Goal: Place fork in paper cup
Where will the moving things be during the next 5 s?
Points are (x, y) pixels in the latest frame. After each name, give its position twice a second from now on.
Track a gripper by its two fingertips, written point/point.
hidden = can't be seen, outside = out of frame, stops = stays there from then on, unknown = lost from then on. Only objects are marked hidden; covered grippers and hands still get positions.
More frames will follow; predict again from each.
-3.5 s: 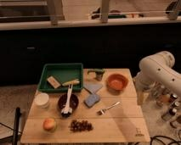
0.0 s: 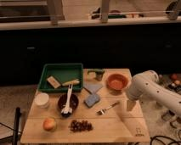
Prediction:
metal fork: (108, 109) (108, 109) (108, 109) (108, 109) (108, 109) (108, 109) (108, 109) (109, 110) (110, 110) (109, 107) (108, 104)
robot's right gripper: (128, 111)/(122, 93) (125, 112)/(121, 95) (124, 113)/(119, 96) (123, 114)/(116, 97) (118, 115)/(107, 99) (116, 117)/(103, 103) (113, 117)/(105, 107) (110, 112)/(108, 110) (110, 112)/(109, 111) (110, 112)/(109, 111) (112, 109)/(111, 108)

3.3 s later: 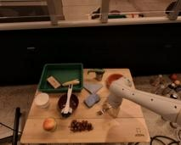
metal fork: (108, 109) (110, 111) (109, 108) (108, 105) (107, 102) (106, 99) (105, 96) (101, 94) (95, 93) (89, 92) (82, 90)
robot's right gripper: (111, 113)/(107, 109) (110, 111)/(109, 111) (110, 112)/(109, 111) (112, 110)/(111, 109) (111, 107)/(111, 106) (110, 103)/(109, 102) (106, 98)/(105, 97) (99, 95)/(98, 94) (94, 93)/(93, 92) (84, 90)/(83, 89) (80, 88)/(79, 88)

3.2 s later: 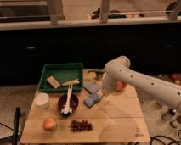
metal fork: (105, 95) (98, 94) (92, 93) (86, 91) (80, 90) (74, 89) (68, 87) (62, 86) (55, 85) (51, 86) (48, 89)
robot's right gripper: (104, 97)/(104, 96) (99, 94)/(98, 93) (91, 92)/(90, 92) (83, 89)/(82, 89) (77, 88)/(75, 87) (71, 87)/(70, 86) (66, 86)/(65, 86) (61, 86)/(60, 86) (55, 86)/(54, 86) (52, 88)/(50, 88) (49, 90)/(48, 90)

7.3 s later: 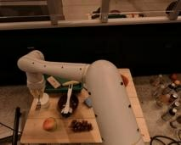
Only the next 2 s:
metal fork: (39, 99) (41, 99) (42, 98) (46, 93) (50, 87)
robot's right gripper: (42, 100)/(36, 101) (49, 99)/(31, 101) (51, 97)/(29, 99) stops

